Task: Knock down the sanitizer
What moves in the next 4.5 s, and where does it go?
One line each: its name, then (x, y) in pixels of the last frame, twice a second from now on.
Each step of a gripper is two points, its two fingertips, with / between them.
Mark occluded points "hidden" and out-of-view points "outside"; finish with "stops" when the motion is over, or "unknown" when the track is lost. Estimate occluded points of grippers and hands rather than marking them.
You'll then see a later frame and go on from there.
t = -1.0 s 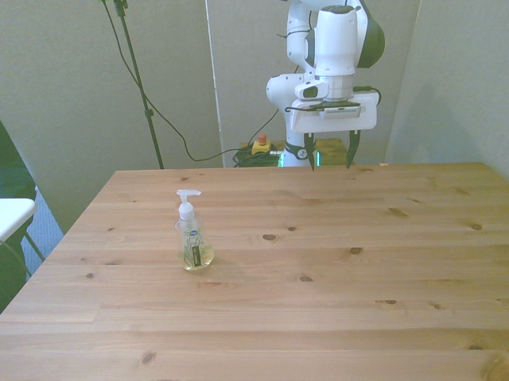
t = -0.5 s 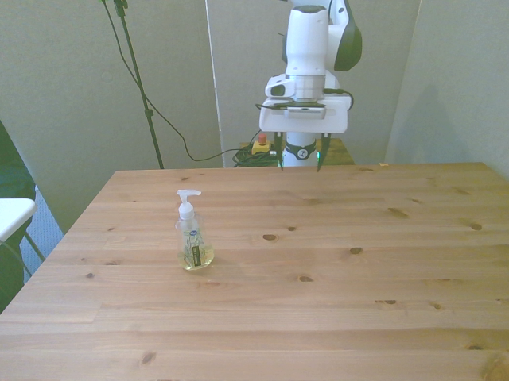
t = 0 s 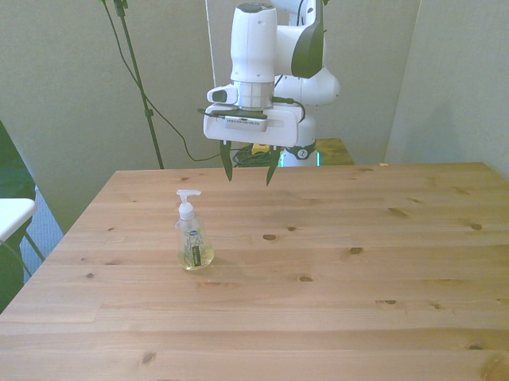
clear sanitizer pump bottle: (192, 237) (192, 237) (192, 237) (192, 237) (192, 237) (194, 243) (193, 297) (192, 310) stops
robot gripper: (231, 181)/(266, 186) (202, 191)/(235, 198) (184, 202)/(208, 212) (190, 214)/(198, 217) (192, 217)/(195, 218) (190, 228)/(194, 230) (181, 247)/(184, 248) (172, 259)/(175, 260) (184, 253)/(190, 255) (195, 232)/(213, 237)

